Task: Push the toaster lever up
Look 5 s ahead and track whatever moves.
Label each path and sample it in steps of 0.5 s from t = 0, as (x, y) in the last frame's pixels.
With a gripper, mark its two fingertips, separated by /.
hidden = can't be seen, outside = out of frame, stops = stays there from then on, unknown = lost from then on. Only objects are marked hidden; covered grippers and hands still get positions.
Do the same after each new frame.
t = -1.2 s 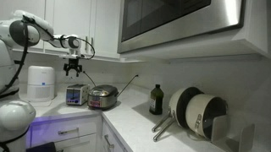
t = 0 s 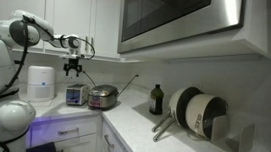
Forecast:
gripper: (77, 77)/(68, 76) (77, 78)/(68, 77) (77, 84)/(67, 82) (71, 89)/(61, 85) (68, 93)/(58, 91) (64, 95)/(53, 94) (61, 96)/(57, 96) (63, 99)/(63, 99) (68, 100)/(68, 100) stops

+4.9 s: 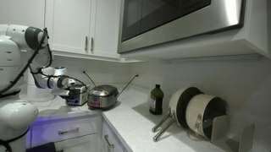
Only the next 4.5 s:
toaster lever: (73, 97) (73, 95) (73, 94) (73, 92) stops
gripper: (69, 102)/(69, 102) (68, 102)/(68, 102) (68, 102)/(68, 102) (67, 102)/(67, 102) (67, 102)/(67, 102) (66, 103)/(66, 103) (64, 95)/(64, 95) (66, 87)/(66, 87) (68, 87)/(65, 86) (72, 87)/(66, 86)

